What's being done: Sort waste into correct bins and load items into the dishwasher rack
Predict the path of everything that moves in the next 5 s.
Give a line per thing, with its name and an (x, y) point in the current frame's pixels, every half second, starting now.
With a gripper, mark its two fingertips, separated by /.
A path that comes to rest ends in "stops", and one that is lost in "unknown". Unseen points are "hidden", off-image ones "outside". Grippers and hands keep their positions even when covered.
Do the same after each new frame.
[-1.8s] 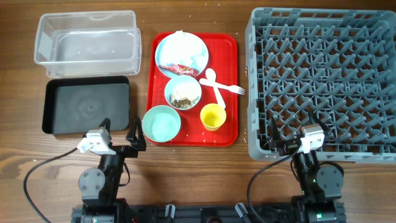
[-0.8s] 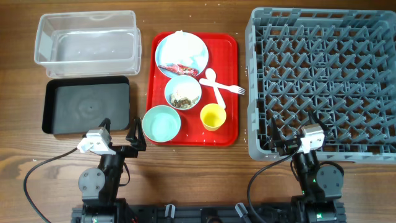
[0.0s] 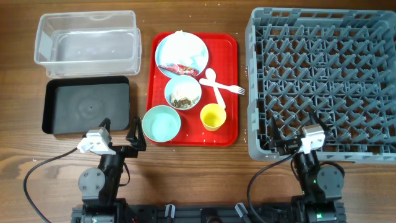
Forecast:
crumpled white napkin: (181, 48) (181, 48) (181, 48) (181, 48) (181, 48) (163, 41) (140, 32) (117, 23) (109, 34) (105, 48) (104, 51)
robot's left gripper: (109, 118)/(138, 118) (107, 112)/(137, 113) (113, 64)/(146, 66) (144, 36)/(177, 38) (163, 36)/(191, 38) (169, 54)/(193, 56) (179, 58)/(179, 58) (113, 23)/(113, 23) (93, 48)/(118, 36) (144, 51)/(170, 41) (166, 67)/(185, 57)
robot's right gripper: (273, 117)/(308, 109) (281, 112)/(320, 104) (282, 87)/(323, 76) (272, 67)/(308, 55) (255, 79)/(283, 66) stops

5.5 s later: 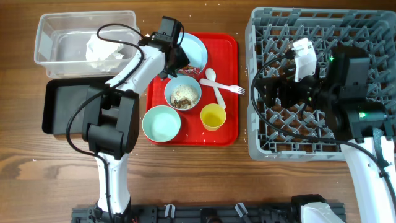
red candy wrapper: (183, 69) (186, 66) (179, 57) (124, 56) (106, 58) (110, 60) stops
robot's left gripper: (169, 70)/(184, 61) (176, 64)/(176, 63) (172, 46)/(172, 46) (85, 27)/(86, 26) (90, 44)/(108, 27) (178, 80)/(200, 75) (194, 93)/(208, 93) (199, 96)/(205, 96) (199, 96)/(204, 96) (199, 95)/(203, 95) (200, 93)/(200, 93)

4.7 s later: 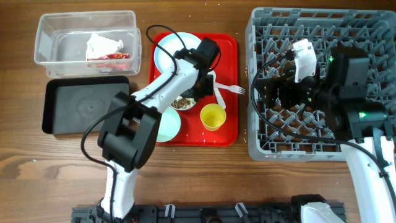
light blue bowl: (182, 92) (168, 89) (140, 86) (122, 85) (104, 83) (103, 81) (112, 78) (148, 75) (182, 90) (186, 94) (186, 94)
rice and food scraps: (183, 97) (169, 94) (141, 92) (123, 99) (105, 105) (98, 108) stops
robot's left gripper: (200, 94)/(200, 94) (201, 88)/(201, 88) (134, 78)/(134, 78) (95, 87)/(95, 87) (92, 74)/(92, 74) (80, 72)/(80, 72) (81, 73)/(81, 73) (162, 64)/(162, 64) (198, 83)/(198, 83) (192, 97)/(206, 100) (197, 103)/(214, 109)

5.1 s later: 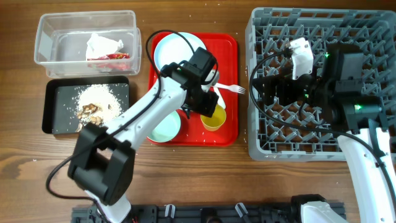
yellow cup: (213, 117) (211, 103) (202, 68) (199, 65) (221, 53) (280, 99) (279, 131) (274, 139) stops
mint green bowl: (161, 123) (161, 123) (161, 123) (161, 123) (161, 123) (161, 123) (161, 123) (161, 123) (161, 123) (161, 123) (168, 117)
robot's left gripper: (198, 105)/(213, 111) (207, 111)/(207, 111) (192, 69)/(192, 69) (192, 68)/(192, 68) (191, 70)/(191, 65) (175, 74)/(183, 71) (168, 81)/(180, 79) (166, 81)/(178, 79) (144, 87)/(163, 84) (130, 94)/(147, 89) (89, 92)/(117, 76)
robot's right gripper: (254, 82)/(281, 70) (254, 79)/(278, 70) (231, 68)/(236, 54) (201, 76)/(205, 62) (220, 61)/(226, 55) (279, 98)/(298, 104) (273, 127)/(293, 133) (269, 120)/(294, 128) (228, 81)/(248, 84) (192, 88)/(210, 90) (173, 121)/(183, 120)

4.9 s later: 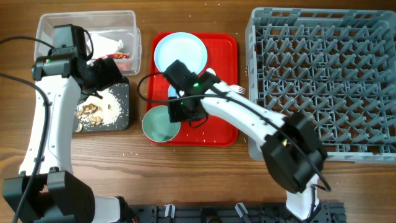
light blue bowl: (186, 94) (186, 94) (186, 94) (186, 94) (186, 94) (186, 94) (186, 94) (212, 85) (256, 70) (300, 55) (298, 61)
mint green bowl: (161, 123) (213, 80) (265, 37) (293, 6) (284, 24) (277, 34) (270, 44) (267, 48) stops
robot's right gripper: (172, 117)/(184, 117) (185, 124)/(185, 124) (293, 44)/(293, 44) (305, 11)/(305, 11) (295, 27)/(295, 27) (255, 35)/(268, 30) (206, 52)/(225, 50) (197, 96)/(202, 97) (203, 100)/(203, 100) (336, 73)/(336, 73) (312, 68)/(312, 68)

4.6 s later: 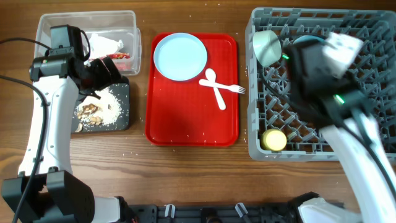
light blue bowl: (309, 52) (296, 64) (283, 76) (269, 88) (269, 92) stops
light blue plate: (181, 56) (181, 56) (181, 56) (181, 56) (181, 56) (197, 51) (239, 41) (281, 30) (316, 49) (308, 63) (308, 64)
robot's right gripper: (332, 69)/(332, 69) (306, 69)/(306, 69) (280, 78)/(291, 74) (224, 69)/(257, 62) (185, 55)/(207, 57) (192, 71)/(202, 74) (199, 75)/(199, 75) (306, 19)/(307, 19) (341, 50)/(341, 50) (298, 56)/(329, 50) (222, 35)/(246, 25)

